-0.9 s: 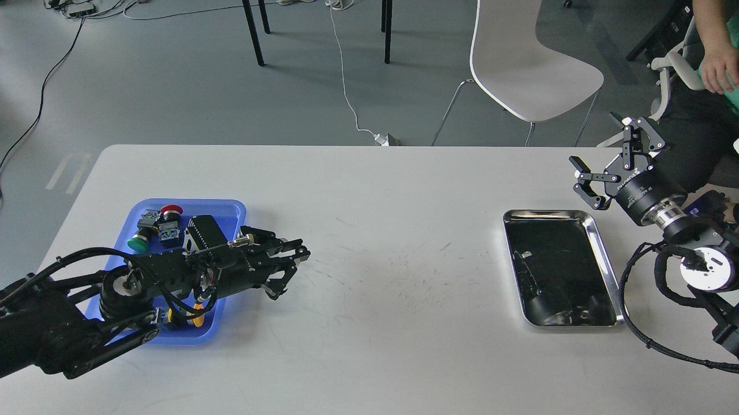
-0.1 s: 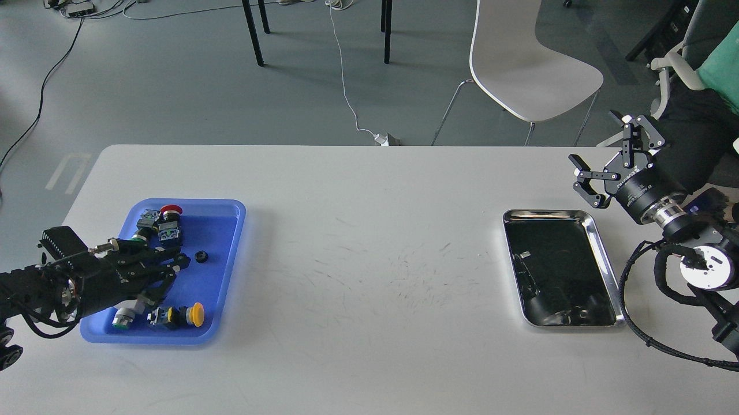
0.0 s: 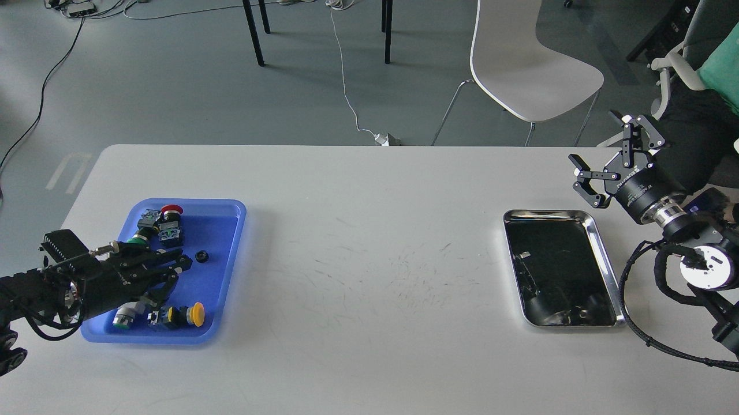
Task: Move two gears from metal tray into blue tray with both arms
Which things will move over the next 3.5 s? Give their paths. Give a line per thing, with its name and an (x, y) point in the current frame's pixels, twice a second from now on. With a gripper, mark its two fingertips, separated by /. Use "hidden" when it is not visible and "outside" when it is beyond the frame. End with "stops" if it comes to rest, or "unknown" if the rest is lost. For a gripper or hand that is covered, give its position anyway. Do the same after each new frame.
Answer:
robot's left gripper: (194, 271)/(173, 250) (198, 213)/(163, 190) outside/(143, 43) (161, 26)/(203, 68) (133, 63)/(172, 103) (134, 70)/(177, 107) stops
robot's right gripper: (610, 112)/(573, 152) (610, 104)/(572, 145) (606, 84)/(562, 123) (619, 93)/(573, 129) (632, 78)/(584, 117) (628, 70)/(579, 111) (626, 80)/(578, 120) (630, 88)/(582, 127)

